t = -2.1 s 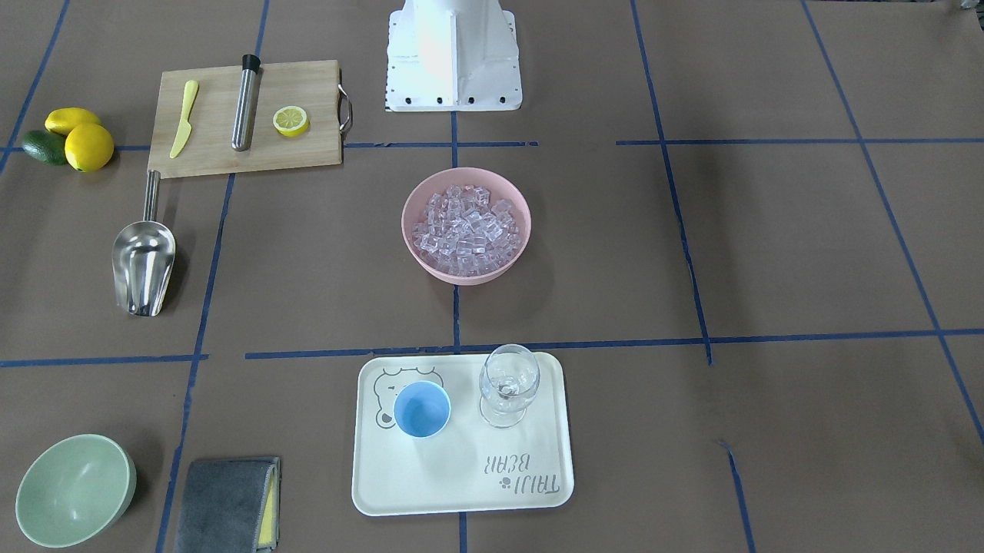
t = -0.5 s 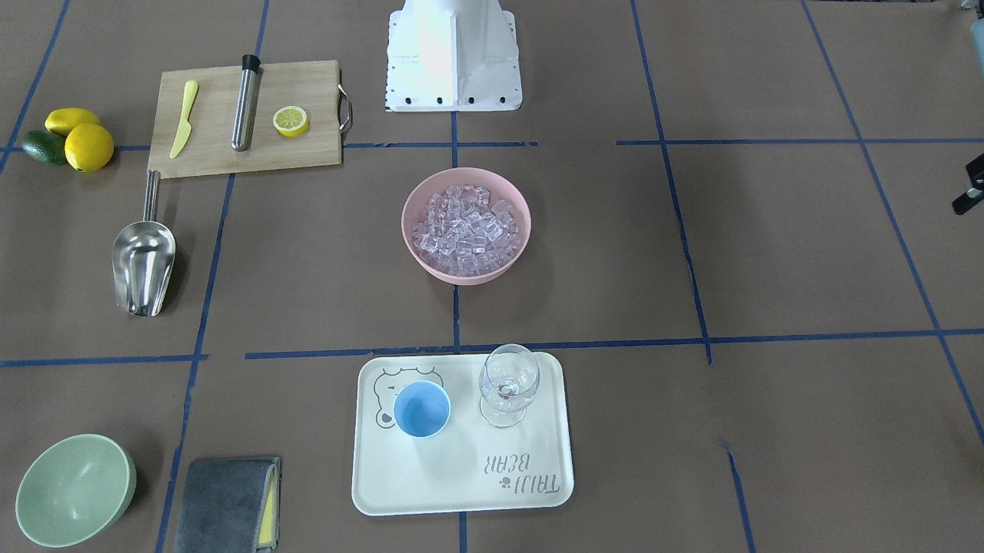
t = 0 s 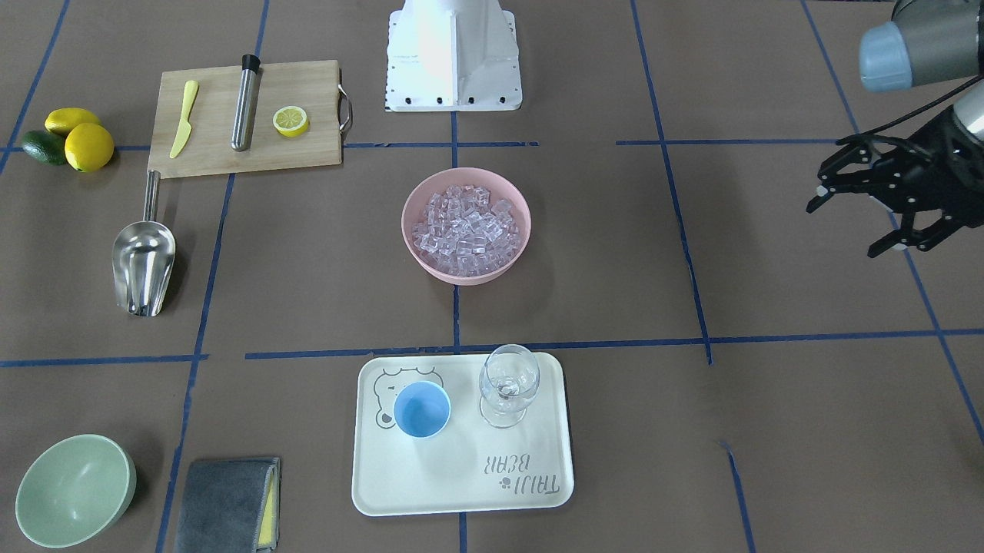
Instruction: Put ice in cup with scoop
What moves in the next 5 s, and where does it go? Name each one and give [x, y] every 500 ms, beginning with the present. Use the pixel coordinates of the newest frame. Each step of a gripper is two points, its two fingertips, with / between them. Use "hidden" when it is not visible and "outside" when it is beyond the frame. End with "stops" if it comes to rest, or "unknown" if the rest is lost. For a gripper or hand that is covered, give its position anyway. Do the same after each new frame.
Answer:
robot's left gripper: [849, 252]/[795, 209] [763, 257]/[720, 208] [717, 255]/[680, 205] stops
robot's right gripper: outside [78, 223]/[12, 230] [148, 206]/[87, 211] [170, 196]/[112, 201] [180, 193]/[126, 198] [179, 194]/[137, 198] [167, 197]/[149, 199] [167, 197]/[153, 199] [175, 198]/[162, 200] [174, 197]/[161, 199] [167, 198]/[153, 201]

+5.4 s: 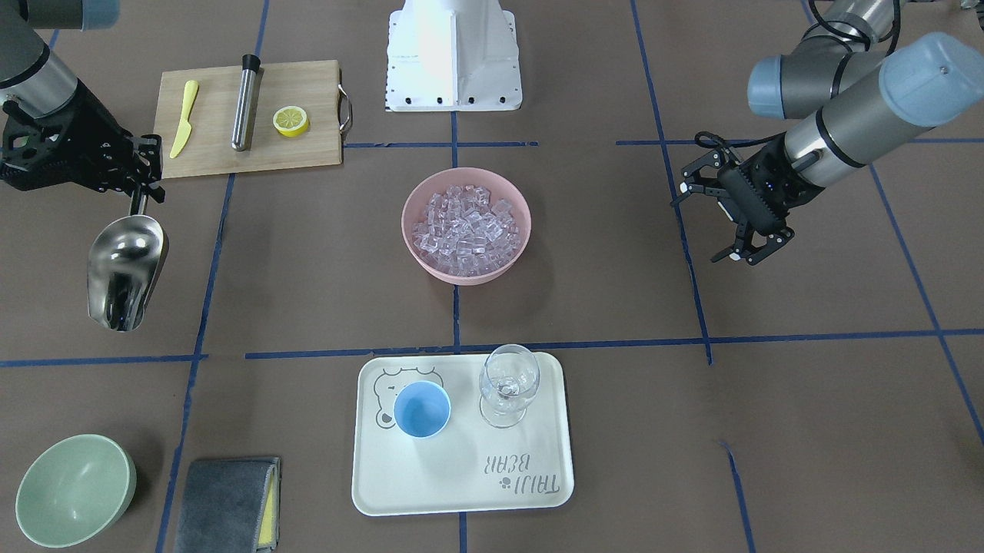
metal scoop: [128, 260] [139, 260] [151, 261] [180, 260] [217, 249] [253, 237] [261, 223] [269, 209] [277, 195] [293, 189] [302, 188]
robot's left gripper: [714, 256]/[677, 206] [713, 255]/[677, 205] [713, 253]/[676, 203] [710, 253]/[674, 202] [705, 254]/[669, 202] [697, 256]/[661, 203] [671, 256]/[638, 203] [622, 259]/[598, 209] [569, 248]/[556, 201] [524, 228]/[517, 184] [528, 243]/[518, 198]
robot's right gripper: [163, 199]/[149, 202] [174, 201]/[160, 204] [186, 201]/[172, 204] [197, 209]/[182, 214] [216, 195]/[201, 200] [214, 185]/[199, 193] [204, 184]/[190, 194] [188, 171]/[176, 182] [197, 159]/[186, 171] [209, 156]/[199, 168] [214, 152]/[206, 164]

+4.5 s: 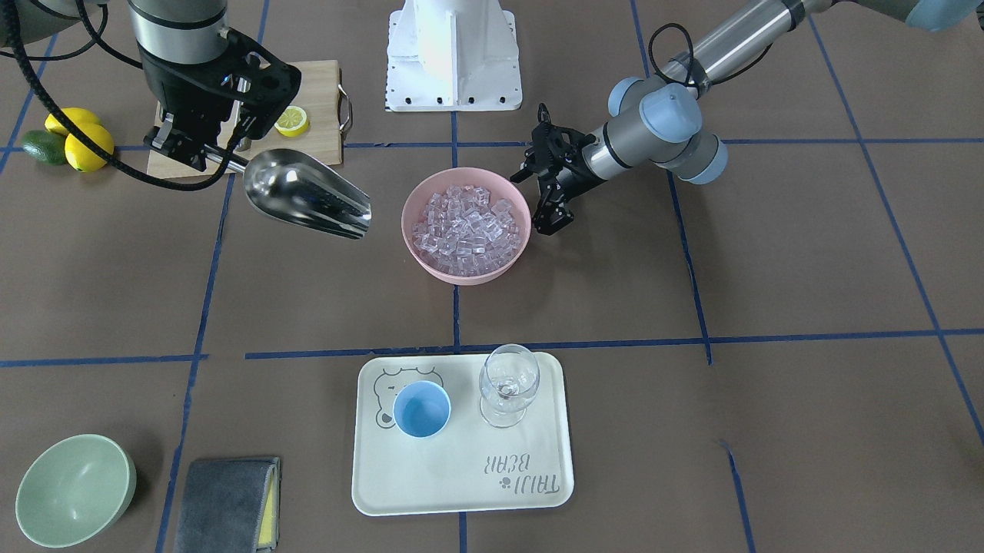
metal scoop: [294, 189] [303, 188] [312, 186] [328, 188] [350, 193] [372, 197] [386, 200] [392, 202] [399, 203] [409, 207] [420, 212]
robot's left gripper: [522, 228]/[515, 184] [530, 244]/[518, 200] stops
robot's right gripper: [209, 156]/[200, 168] [214, 152]/[206, 164] [223, 153]/[215, 164] [245, 159]/[239, 170] [263, 157]/[256, 168] [297, 156]/[292, 167] [311, 160]/[307, 171] [318, 160]/[315, 172] [325, 165]/[323, 176] [341, 173]/[339, 184] [350, 182]/[348, 193]

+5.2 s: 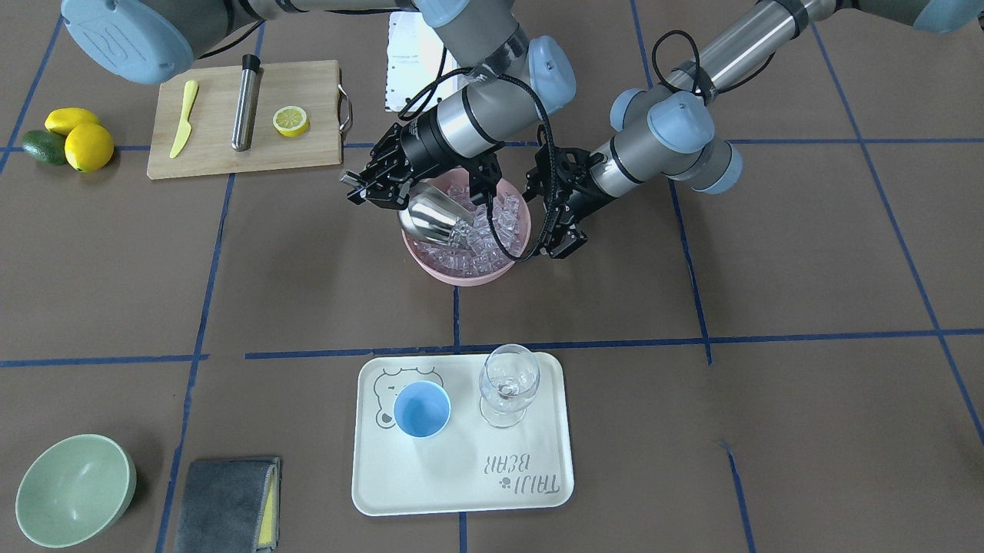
metal scoop: [424, 214] [423, 214] [422, 214] [422, 214] [424, 216] [426, 218] [429, 220] [430, 220] [430, 221] [403, 234] [366, 252]
scoopful of clear ice cubes: [466, 232] [467, 231] [468, 230] [469, 229] [472, 227] [474, 226] [477, 224] [457, 226] [437, 228] [405, 243] [369, 262]
robot's left gripper: [531, 252]/[518, 207] [533, 254]/[520, 209] [534, 256]/[520, 210] [537, 260]/[523, 213] [541, 263]/[526, 216] [543, 265]/[528, 219] [545, 267]/[529, 220] [545, 267]/[530, 221] [546, 267]/[530, 221] [556, 267]/[540, 221] [603, 273]/[581, 227]
robot's right gripper: [353, 187]/[352, 199] [348, 200]/[347, 211] [339, 202]/[338, 212] [349, 210]/[348, 220] [349, 216]/[348, 226] [358, 221]/[357, 231] [363, 226]/[362, 236] [360, 233]/[358, 243] [359, 234]/[357, 244] [347, 233]/[344, 244] [305, 244]/[299, 256]

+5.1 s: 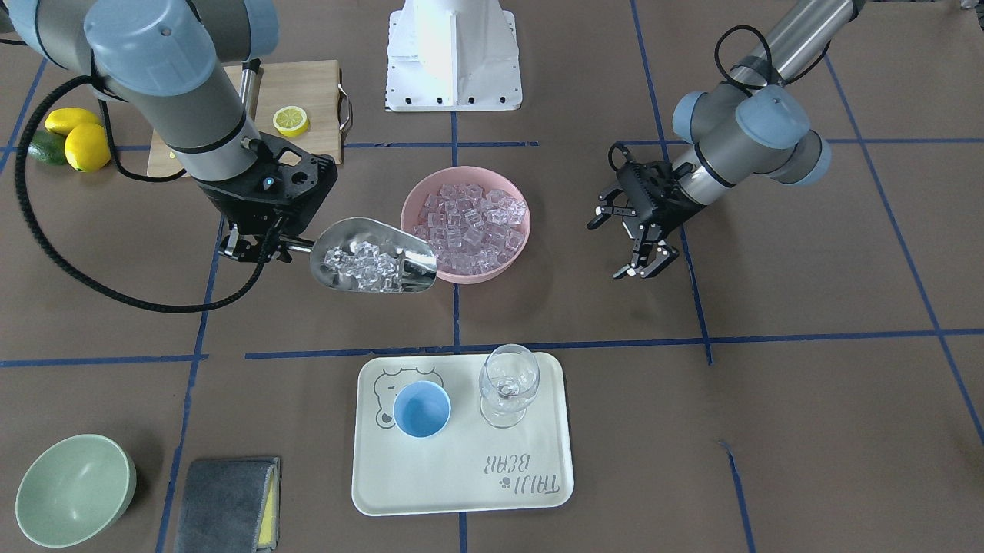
metal scoop: [360, 255] [343, 281] [326, 308] [320, 330] [343, 343] [362, 352] [381, 362] [390, 363] [381, 358] [361, 352] [351, 347]
scoopful of clear ice cubes: [363, 266] [346, 290] [329, 314] [322, 334] [343, 343] [361, 353] [380, 364] [389, 365] [387, 369] [382, 378] [391, 389]
robot's left gripper: [615, 275]/[592, 230] [707, 291]/[672, 245] [849, 285]/[793, 244] [895, 269]/[832, 234] [927, 265]/[861, 233] [949, 263]/[882, 235] stops
robot's right gripper: [297, 246]/[290, 258] [264, 250]/[252, 261] [260, 265]/[247, 275] [275, 270]/[262, 279] [290, 269]/[277, 278] [305, 282]/[292, 291] [322, 283]/[309, 292] [333, 277]/[321, 286] [315, 272]/[302, 281] [297, 269]/[284, 278] [284, 264]/[271, 274]

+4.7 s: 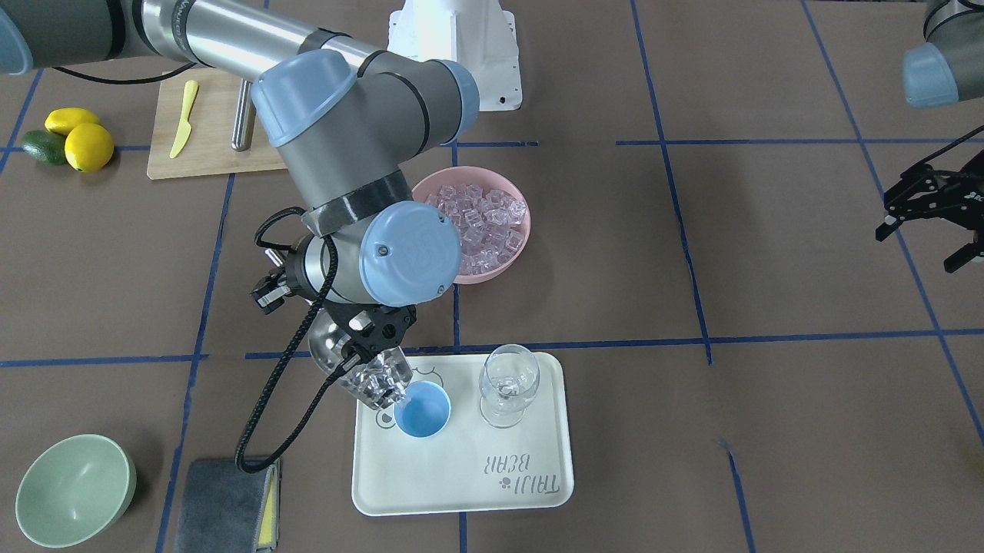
metal scoop: [354, 350] [349, 345] [345, 340] [295, 325] [203, 301] [114, 277] [67, 262] [29, 250] [50, 255] [79, 256] [109, 255]
scoopful of clear ice cubes: [380, 381] [398, 394] [416, 407] [424, 413] stops
robot's right gripper: [292, 267]/[279, 276] [283, 264]/[270, 273] [280, 263]/[268, 273] [244, 262]/[232, 273] [141, 235]/[126, 245] [81, 217]/[64, 225] [46, 190]/[29, 195] [32, 178]/[14, 181] [80, 189]/[64, 190] [104, 189]/[90, 189] [133, 186]/[120, 187]

